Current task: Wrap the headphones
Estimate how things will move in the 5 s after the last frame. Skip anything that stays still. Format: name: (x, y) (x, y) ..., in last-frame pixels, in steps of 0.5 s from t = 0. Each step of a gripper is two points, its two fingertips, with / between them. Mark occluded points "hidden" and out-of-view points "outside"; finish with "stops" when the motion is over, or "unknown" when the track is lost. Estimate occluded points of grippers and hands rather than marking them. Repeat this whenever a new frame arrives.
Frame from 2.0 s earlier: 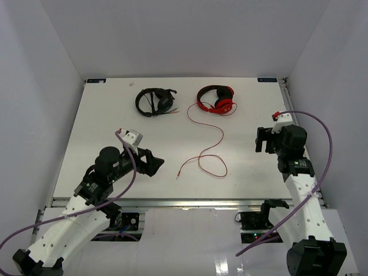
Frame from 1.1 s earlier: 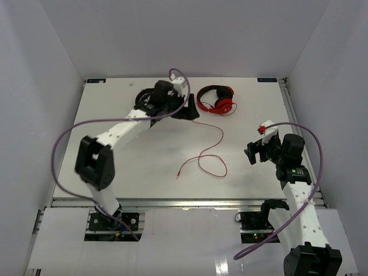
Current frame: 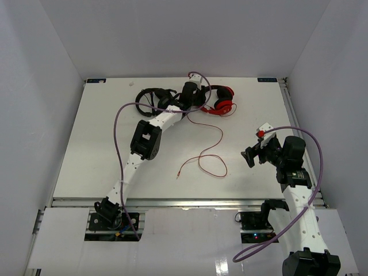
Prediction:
red headphones with red cable: (216, 101) (214, 108) (199, 96) (193, 84) (202, 74) (201, 59) (186, 45) (175, 65) (181, 118) (179, 164) (193, 135)
robot's left gripper: (198, 97)/(206, 99) (201, 103)/(201, 103) (173, 89)/(173, 89) (167, 84)/(168, 84) (177, 74)/(178, 74) (179, 67)/(179, 66) (144, 44)/(145, 44) (146, 54)/(147, 54) (157, 114)/(157, 114) (169, 139)/(170, 139) (173, 112)/(174, 113)
robot's right gripper: (241, 152)/(257, 140) (242, 151)/(259, 139) (235, 157)/(246, 142) (221, 155)/(222, 133) (201, 148)/(202, 130) (185, 153)/(185, 136) (201, 147)/(201, 147) (222, 139)/(223, 138) (235, 113)/(235, 112) (228, 111)/(229, 111) (208, 129)/(208, 128)

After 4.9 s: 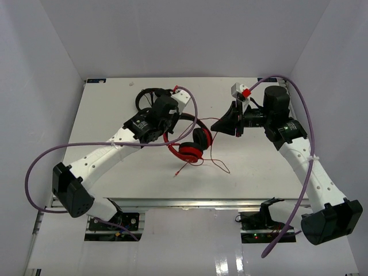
red headphones with red cable: (190, 140) (212, 106) (211, 81) (211, 63) (213, 60) (215, 58) (217, 57) (217, 57) (217, 57) (213, 58) (187, 63)
robot's left gripper: (171, 120)/(172, 120) (182, 103)/(183, 103) (183, 90)/(184, 90) (181, 76)/(181, 75) (182, 70)/(183, 70) (185, 69)/(185, 68) (187, 69)/(188, 69) (187, 68)/(188, 68) (188, 69)/(189, 68) (192, 69)/(193, 68) (169, 67)/(170, 66)
robot's right gripper: (210, 127)/(210, 127) (203, 131)/(203, 130) (203, 133)/(204, 131) (204, 137)/(205, 130) (200, 154)/(202, 140) (189, 137)/(192, 122) (187, 125)/(193, 111) (193, 137)/(195, 120) (185, 126)/(189, 109) (174, 111)/(175, 107) (193, 133)/(193, 133)

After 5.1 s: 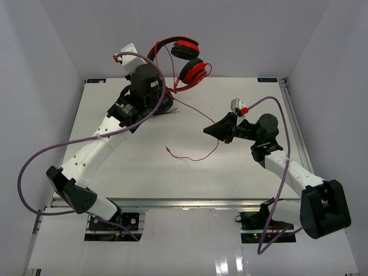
red headphones with red cable: (180, 64) (175, 71) (179, 78) (176, 118) (176, 122) (177, 134) (176, 143) (175, 142) (174, 139) (174, 160) (171, 167)
robot's left gripper: (151, 71)/(151, 70) (143, 72)/(144, 72) (151, 76)/(152, 76) (147, 114)/(148, 114) (153, 112)/(154, 112) (154, 126)/(155, 126) (153, 129)/(154, 129) (152, 127)/(153, 127) (151, 122)/(152, 122) (158, 140)/(159, 140) (154, 147)/(155, 147)
robot's right gripper: (203, 130)/(203, 130) (205, 146)/(205, 146) (197, 148)/(197, 147) (208, 106)/(208, 105) (214, 93)/(215, 93) (227, 82)/(228, 81) (236, 73)/(236, 73) (239, 81)/(239, 81) (244, 93)/(244, 93) (253, 79)/(253, 79) (253, 76)/(254, 76)

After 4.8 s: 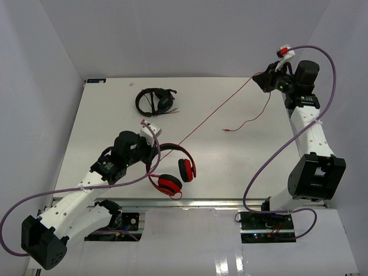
red headphones with red cable: (172, 170) (170, 164) (167, 167) (166, 164) (173, 138) (178, 100) (174, 82) (172, 70) (172, 64) (164, 57) (169, 106)
robot's left gripper: (159, 150)/(159, 150) (154, 145)/(154, 145) (152, 143)/(153, 143) (147, 147)/(148, 147) (148, 129)/(149, 129) (152, 100)/(152, 100) (151, 93)/(152, 93) (152, 86)/(152, 85) (153, 82)/(153, 81) (147, 74)/(147, 73) (159, 101)/(159, 101)
robot's right gripper: (253, 77)/(254, 77) (254, 77)/(254, 77) (255, 85)/(255, 84) (253, 88)/(253, 88) (233, 87)/(233, 87) (200, 113)/(200, 113) (194, 142)/(194, 142) (194, 154)/(194, 154) (192, 157)/(192, 157) (198, 154)/(198, 153) (205, 133)/(205, 133)

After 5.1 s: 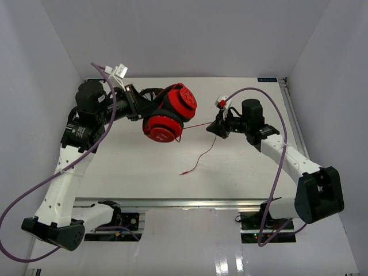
red headphones with red cable: (170, 113) (176, 152) (179, 143) (186, 127) (196, 104) (195, 90) (191, 83) (193, 85) (194, 119) (189, 145) (187, 154)
robot's left gripper: (161, 107)/(162, 107) (159, 138)/(160, 139) (157, 127)/(157, 128) (161, 110)/(162, 110) (172, 103)/(173, 103) (171, 102)/(172, 101) (171, 101)/(172, 100) (176, 99)/(176, 99) (178, 111)/(178, 111) (181, 133)/(181, 133) (178, 134)/(178, 135)
robot's right gripper: (207, 128)/(207, 128) (216, 112)/(217, 112) (215, 116)/(215, 116) (196, 131)/(196, 131) (194, 132)/(194, 132) (194, 131)/(194, 130) (194, 131)/(195, 131) (196, 132)/(197, 131) (199, 133)/(199, 133) (200, 146)/(200, 146) (203, 156)/(203, 156)

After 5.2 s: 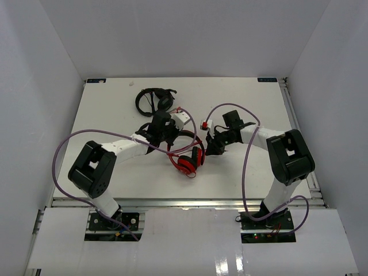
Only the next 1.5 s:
robot's left gripper: (177, 134)/(178, 135) (177, 139)/(177, 139) (172, 128)/(184, 139) (150, 133)/(166, 143)
robot's right gripper: (205, 154)/(205, 153) (210, 152)/(212, 149) (217, 149)/(224, 133) (232, 141)/(248, 130)

